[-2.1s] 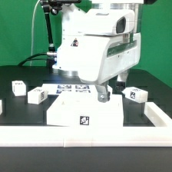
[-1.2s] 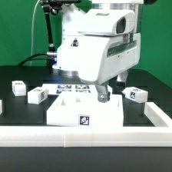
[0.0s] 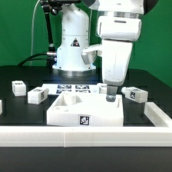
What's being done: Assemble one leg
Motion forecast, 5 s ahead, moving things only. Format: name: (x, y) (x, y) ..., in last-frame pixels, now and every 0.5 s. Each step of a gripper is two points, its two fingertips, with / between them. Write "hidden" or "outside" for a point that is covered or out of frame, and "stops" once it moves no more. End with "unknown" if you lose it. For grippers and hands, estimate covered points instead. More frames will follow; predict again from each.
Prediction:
white square tabletop: (87, 109) (87, 109) (87, 109) (87, 109) (87, 108) (88, 107) (88, 107) (95, 108) (102, 110) (110, 114) (118, 116)
gripper: (110, 100)/(110, 92) (101, 95)/(102, 86) (96, 96)/(98, 88) (93, 100)/(94, 92) (93, 102)/(95, 95) (94, 99)/(94, 98) (94, 99)/(94, 98) (94, 100)/(94, 99) (96, 101)/(96, 100) (105, 105)/(105, 104) (111, 108)/(111, 107)

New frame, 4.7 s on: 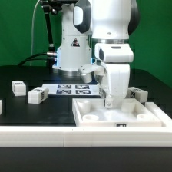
white square tabletop: (113, 115) (121, 117) stops
gripper: (107, 106)/(106, 106) (115, 108)/(115, 107) (116, 111)/(113, 105) (116, 112)/(112, 103) (121, 98)/(117, 91) (121, 93)/(122, 87) (124, 91)/(138, 87) (136, 87)/(153, 84) (134, 88)/(151, 84) (136, 91)/(152, 87) (136, 96)/(152, 92)

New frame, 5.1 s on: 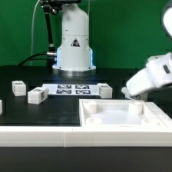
white table leg: (135, 95) (135, 95) (135, 94) (135, 92) (136, 84) (136, 75) (136, 72) (137, 72) (142, 73) (144, 80) (147, 84)
gripper: (135, 96)/(151, 92) (132, 97)/(148, 93) (137, 96)/(144, 94) (137, 94)/(144, 93) (137, 79)/(144, 77) (139, 78)/(146, 76) (134, 67)/(142, 66) (134, 67)/(143, 66) (137, 65)/(146, 64) (141, 71)/(153, 70) (146, 78)/(158, 77)

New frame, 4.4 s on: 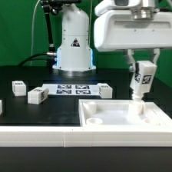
white table leg: (144, 80) (146, 83) (149, 86) (152, 90) (155, 97) (154, 100) (151, 101) (150, 102) stops
gripper: (136, 71)/(147, 71) (146, 78)/(158, 77) (144, 79)/(156, 78) (144, 80)/(156, 79) (148, 89)/(161, 88) (149, 91)/(161, 90) (144, 94)/(160, 93) (138, 95)/(165, 92) (138, 90)/(164, 88) (140, 90)/(166, 87) (137, 89)/(164, 85)

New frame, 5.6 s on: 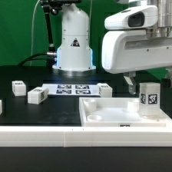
white square tabletop: (120, 115) (120, 115) (120, 115) (121, 116) (120, 116) (118, 115) (117, 115) (117, 115) (117, 115) (116, 115) (118, 116)
white table leg: (150, 102) (149, 101) (150, 102) (152, 103) (152, 104) (149, 104) (147, 104) (147, 104) (147, 104) (146, 105) (148, 105)
gripper: (137, 93)/(164, 88) (145, 92)/(157, 90) (145, 92)/(158, 91) (144, 92)/(160, 93) (138, 92)/(152, 94) (136, 92)/(168, 94) (137, 94)/(169, 93) (138, 95)/(163, 93) (134, 96)/(156, 93) (140, 95)/(150, 93) (142, 96)/(156, 95)

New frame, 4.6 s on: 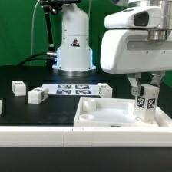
white square tabletop: (116, 115) (118, 116) (120, 116) stops
white table leg: (146, 105) (148, 105) (150, 105) (153, 106) stops
gripper: (140, 95)/(150, 94) (142, 95)/(157, 95) (146, 95)/(161, 96) (146, 94)/(162, 96) (138, 92)/(170, 94) (140, 93)/outside (141, 94)/(168, 92) (144, 95)/(162, 92) (148, 94)/(158, 93) (146, 94)/(160, 93) (146, 94)/(161, 95)

